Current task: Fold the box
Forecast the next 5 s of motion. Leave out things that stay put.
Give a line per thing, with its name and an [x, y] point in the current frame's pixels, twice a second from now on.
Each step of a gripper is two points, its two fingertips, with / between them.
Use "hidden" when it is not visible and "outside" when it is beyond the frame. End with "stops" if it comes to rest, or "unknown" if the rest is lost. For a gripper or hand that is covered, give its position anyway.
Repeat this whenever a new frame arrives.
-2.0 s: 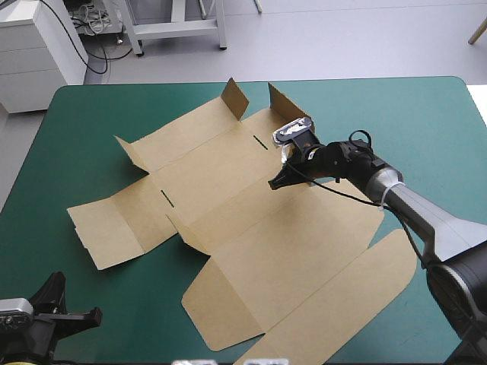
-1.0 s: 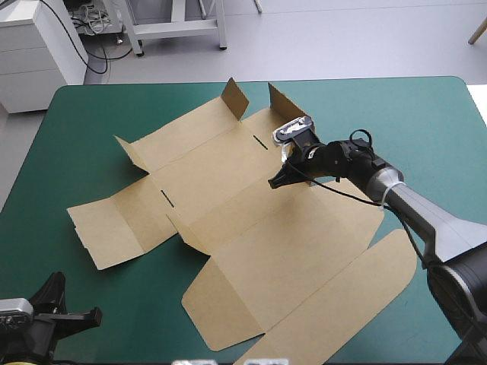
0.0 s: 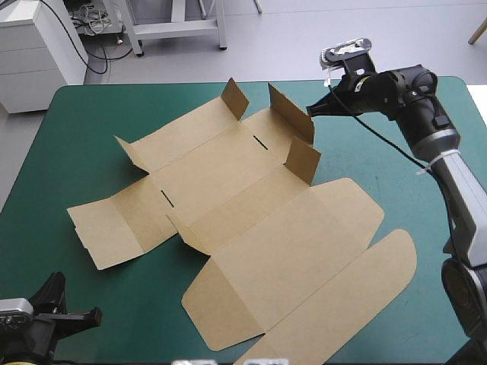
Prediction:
brown cardboard box: [252, 228] [252, 228] [252, 228] [252, 228] [252, 228] [252, 228] [252, 228] [252, 228] [246, 235] [240, 241] [234, 247]
right gripper: [336, 106]/[339, 103] [331, 119]/[353, 112] [327, 132]/[367, 120] [319, 144]/[358, 131] [305, 152]/[338, 137] [301, 158]/[329, 145] [301, 165]/[324, 152] [299, 171]/[317, 160] [290, 170]/[303, 161] [281, 168]/[289, 162] [272, 167]/[275, 163]

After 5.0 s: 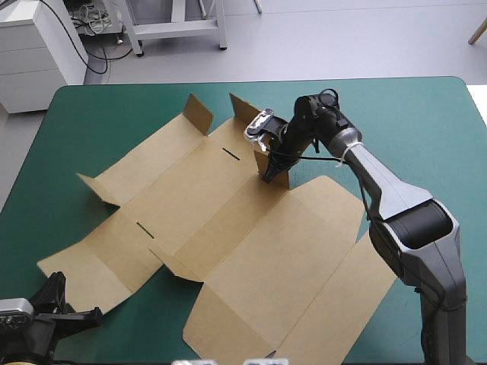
brown cardboard box: [234, 247] [236, 241] [234, 243] [238, 239] stops
left gripper: [55, 273]/[62, 273] [55, 273]/[62, 273] [55, 273]/[62, 273] [55, 273]/[62, 273] [55, 273]/[62, 273] [53, 274]/[63, 272] [33, 276]/[87, 268] [5, 215]/[73, 209] [17, 172]/[85, 168] [63, 192]/[100, 190] [89, 219]/[120, 214]
right gripper: [272, 167]/[275, 163] [256, 159]/[257, 155] [241, 163]/[241, 159] [244, 163]/[244, 158] [248, 174]/[250, 143] [258, 137]/[282, 116] [286, 128]/[320, 115] [334, 146]/[359, 135] [390, 210]/[398, 207] [418, 253]/[424, 249] [423, 261]/[429, 257]

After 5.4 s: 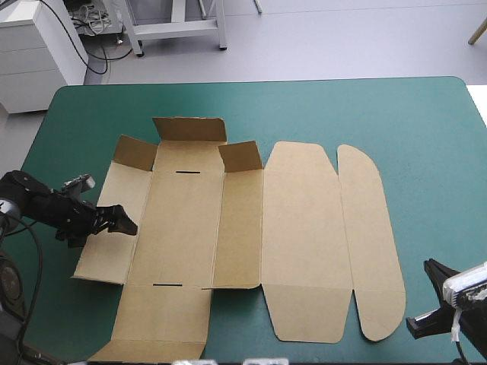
brown cardboard box: [239, 238] [240, 238] [243, 237] [243, 232] [246, 234] [254, 240] [263, 244] [270, 247] [268, 249] [260, 253] [262, 254]
left gripper: [106, 240]/[136, 231] [115, 242]/[139, 236] [120, 243]/[131, 240] [119, 223]/[125, 222] [133, 186]/[137, 187] [171, 157]/[173, 160] [213, 143]/[214, 146] [236, 142]/[237, 146] [234, 148]/[234, 153] [226, 156]/[226, 161] [227, 157]/[227, 162]
right gripper: [425, 262]/[431, 259] [425, 263]/[431, 260] [425, 264]/[431, 261] [424, 268]/[430, 265] [420, 271]/[426, 268] [416, 273]/[422, 270] [415, 273]/[421, 270] [415, 273]/[421, 269] [415, 273]/[421, 269] [415, 273]/[421, 269] [407, 276]/[423, 267]

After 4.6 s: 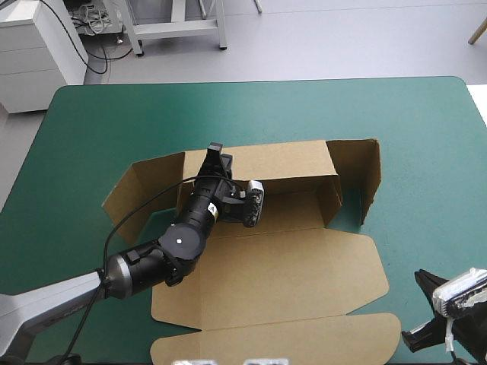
right gripper: [415, 273]/[421, 269] [405, 276]/[424, 267] [395, 279]/[429, 263] [388, 249]/[429, 234] [382, 181]/[426, 172] [380, 145]/[420, 137] [377, 138]/[411, 134] [372, 152]/[400, 150] [361, 175]/[378, 171] [337, 201]/[342, 197] [326, 206]/[336, 201]

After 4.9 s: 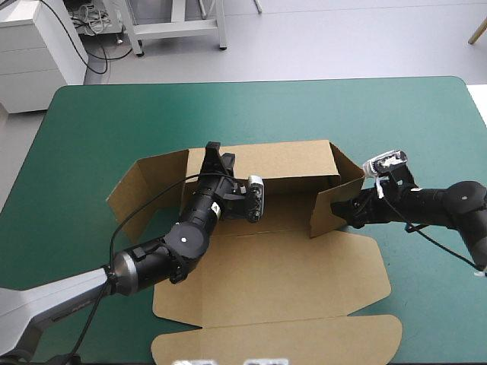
brown cardboard box: [261, 255] [260, 256] [258, 256] [256, 256] [255, 252] [257, 241] [262, 227] [266, 223] [266, 223] [267, 222] [270, 222]
left gripper: [228, 156]/[228, 160] [228, 156]/[228, 160] [226, 155]/[226, 160] [224, 154]/[224, 162] [237, 155]/[236, 174] [251, 160]/[249, 187] [253, 162]/[251, 189] [251, 169]/[251, 182] [166, 121]/[176, 134] [117, 135]/[128, 144] [81, 171]/[89, 175]
right gripper: [331, 208]/[336, 203] [313, 203]/[338, 194] [315, 193]/[336, 188] [323, 188]/[332, 186] [320, 183]/[328, 181] [320, 169]/[328, 167] [323, 146]/[331, 144] [323, 140]/[332, 138] [323, 140]/[332, 138] [326, 138]/[334, 136] [328, 135]/[337, 133]

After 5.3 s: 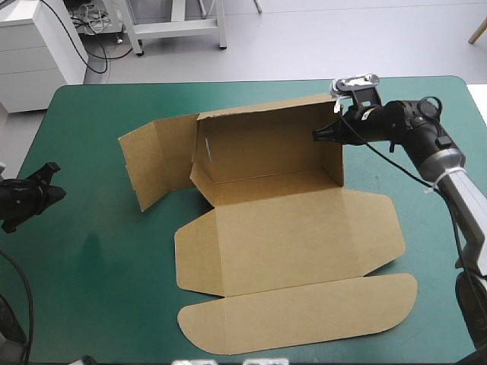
brown cardboard box: [272, 221] [266, 229] [263, 240] [267, 233] [267, 227] [267, 226] [267, 226] [267, 226] [266, 226] [269, 222] [282, 208]
right gripper: [330, 134]/[339, 132] [328, 137]/[336, 135] [329, 157]/[337, 155] [325, 149]/[335, 146] [319, 140]/[339, 138] [318, 126]/[359, 121] [326, 130]/[368, 125] [312, 155]/[351, 150] [312, 165]/[336, 161] [323, 161]/[333, 159] [336, 140]/[346, 138]

